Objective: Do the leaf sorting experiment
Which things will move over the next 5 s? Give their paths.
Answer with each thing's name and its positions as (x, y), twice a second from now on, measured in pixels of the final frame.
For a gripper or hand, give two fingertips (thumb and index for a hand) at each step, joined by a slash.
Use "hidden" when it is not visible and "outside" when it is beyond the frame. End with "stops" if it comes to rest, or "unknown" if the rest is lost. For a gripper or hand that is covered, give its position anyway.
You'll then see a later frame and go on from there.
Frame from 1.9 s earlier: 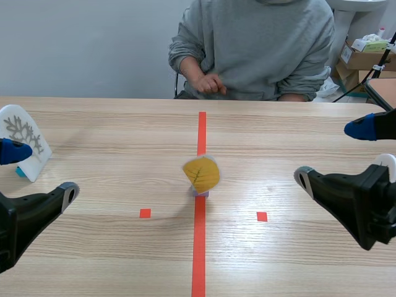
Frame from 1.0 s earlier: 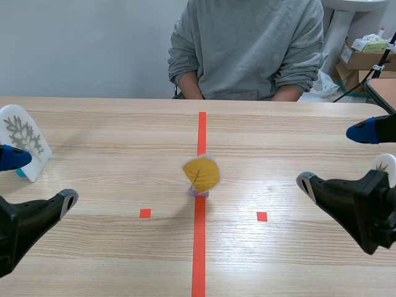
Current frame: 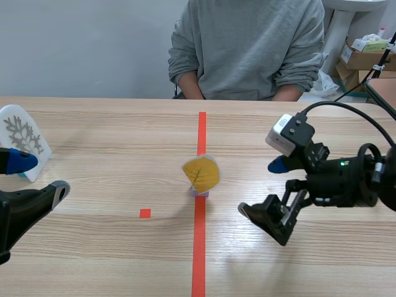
yellow leaf card on purple block: (201, 176) (201, 176) (201, 176) (199, 177) (198, 177) (259, 167) (314, 178) (363, 195) (392, 206) stops
robot's right gripper: (239, 200)/(266, 165) (188, 185)/(214, 152) (177, 196)/(204, 162) (192, 180)/(198, 173) (195, 176)/(195, 176) (251, 152)/(251, 152) (367, 163)/(367, 163) outside outside (385, 186)/outside (364, 148)/outside

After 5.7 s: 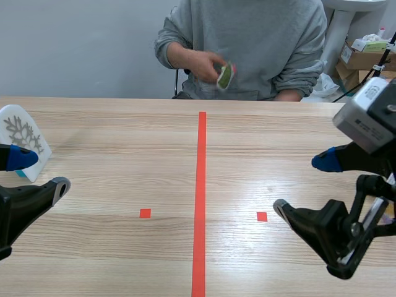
green leaf card on red block: (226, 76) (202, 147) (197, 183) (198, 184) (199, 185) stops
hand on the left: (226, 64)/(220, 80) (204, 148)/(189, 161) (208, 176)/(189, 189) (212, 147)/(201, 157) (215, 118)/(213, 124) (219, 88)/(225, 92) outside outside outside outside outside
robot's left gripper: (43, 163)/(69, 184) (43, 164)/(69, 184) (41, 171)/(67, 192) stops
robot's right gripper: (275, 198)/(310, 161) (274, 199)/(308, 162) (274, 199)/(308, 162) (274, 199)/(308, 162) (274, 199)/(308, 162) (274, 199)/(308, 162) (274, 199)/(308, 162) (275, 199)/(309, 162) (276, 199)/(310, 161) (294, 186)/(323, 154) (256, 182)/(278, 154)

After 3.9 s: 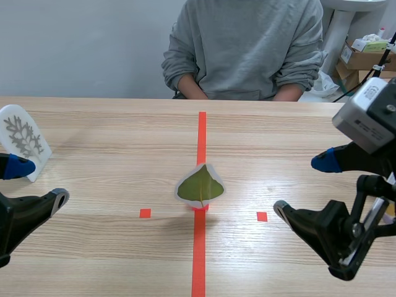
green leaf card on red block: (200, 187) (200, 187) (200, 187) (200, 187) (200, 187) (204, 179) (240, 161) (284, 140) (307, 141) (325, 147) (342, 153)
robot's right gripper: (276, 199)/(310, 161) (291, 190)/(322, 157) (267, 186)/(289, 157) (217, 187)/(236, 160) (190, 189)/(211, 163) (202, 175)/(203, 174) (203, 174)/(203, 174) (271, 137)/(272, 137) (335, 141)/(335, 141) (342, 145)/(342, 145) (329, 146)/(354, 144)

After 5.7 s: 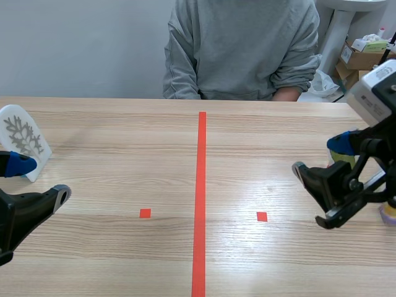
white card with small brown leaf on yellow block: hidden hidden (209, 84) (202, 135) (199, 164) (200, 170) (202, 176) stops
hand on the left: outside outside (206, 87)/(209, 95) (199, 122)/(193, 151) (194, 128)/(186, 160) (191, 109)/(188, 127) (188, 90)/(191, 94) outside outside outside outside
robot's left gripper: (41, 170)/(70, 191) (41, 170)/(70, 191) (41, 170)/(70, 191) (42, 170)/(70, 191) (44, 166)/(73, 186) stops
robot's right gripper: (294, 162)/(326, 142) (286, 182)/(316, 156) (279, 175)/(310, 152) (267, 173)/(296, 147) (272, 194)/(298, 169) (276, 187)/(302, 163) stops

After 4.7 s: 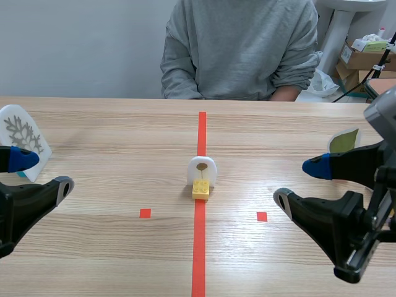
white card with small brown leaf on yellow block: (202, 177) (202, 177) (202, 177) (202, 177) (202, 177) (202, 177) (202, 177) (202, 176) (212, 161) (252, 157) (329, 172)
robot's right gripper: (276, 188)/(301, 164) (276, 188)/(301, 164) (279, 193)/(304, 168) (280, 184)/(299, 166) (240, 155)/(255, 138) (211, 167)/(225, 150) (194, 160)/(210, 145) (199, 166)/(205, 159) (201, 163)/(203, 162) (251, 134)/(253, 134) (335, 163)/(338, 162)

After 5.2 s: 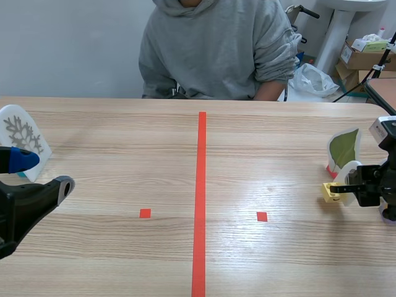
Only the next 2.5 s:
white card with small brown leaf on yellow block: (344, 184) (356, 194) (354, 198) stops
robot's right gripper: (349, 174)/(352, 174) (363, 183)/(366, 183) (353, 192)/(368, 192) (340, 171)/(367, 167) (296, 147)/(319, 125) (290, 198)/(308, 176)

